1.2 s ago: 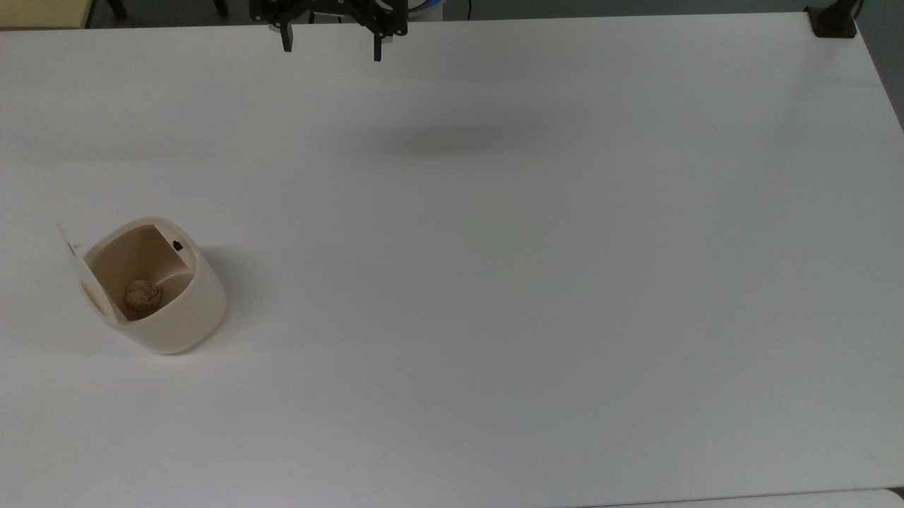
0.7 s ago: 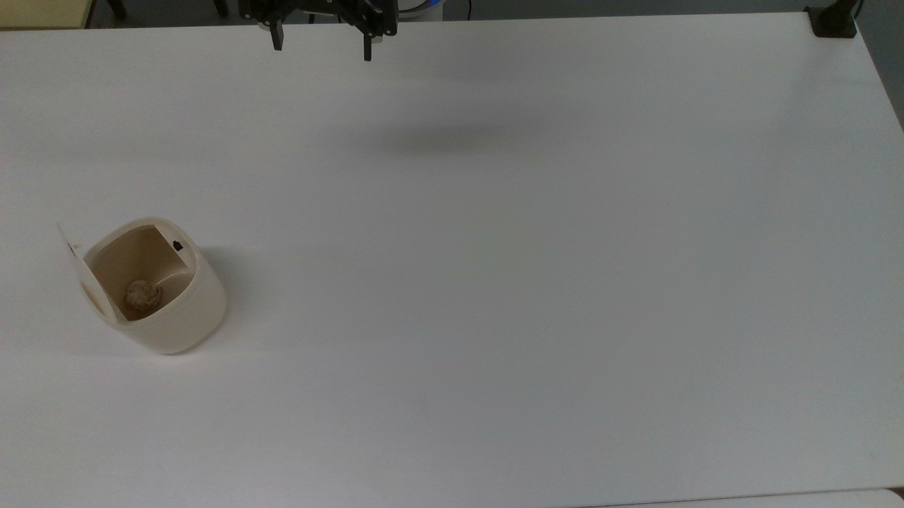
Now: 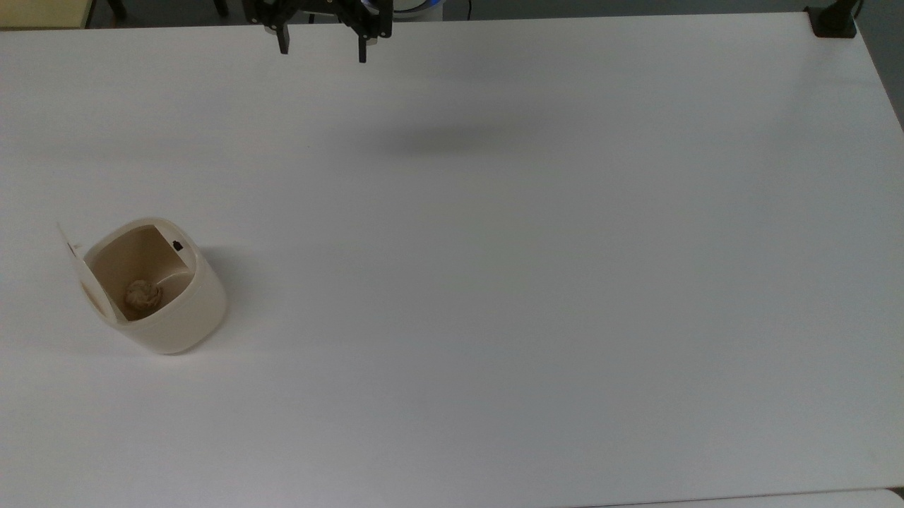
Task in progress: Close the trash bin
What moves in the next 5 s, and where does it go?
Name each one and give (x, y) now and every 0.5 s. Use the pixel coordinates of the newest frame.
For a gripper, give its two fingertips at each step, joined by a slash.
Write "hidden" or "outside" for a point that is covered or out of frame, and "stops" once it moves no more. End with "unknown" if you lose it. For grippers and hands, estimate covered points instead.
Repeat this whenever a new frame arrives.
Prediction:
cream trash bin lid: (89, 277) (89, 277) (89, 277) (89, 277) (89, 277) (99, 274) (125, 270) (138, 272) stops
gripper: (290, 51)/(359, 58) (323, 67)/(326, 67) (254, 104)/(256, 104) (92, 175)/(94, 176) (29, 235)/(31, 236) (52, 252)/(53, 253) (135, 249)/(136, 250) (161, 252)/(162, 253) (162, 253)/(163, 253) (188, 230)/(191, 231) (328, 132)/(333, 133)

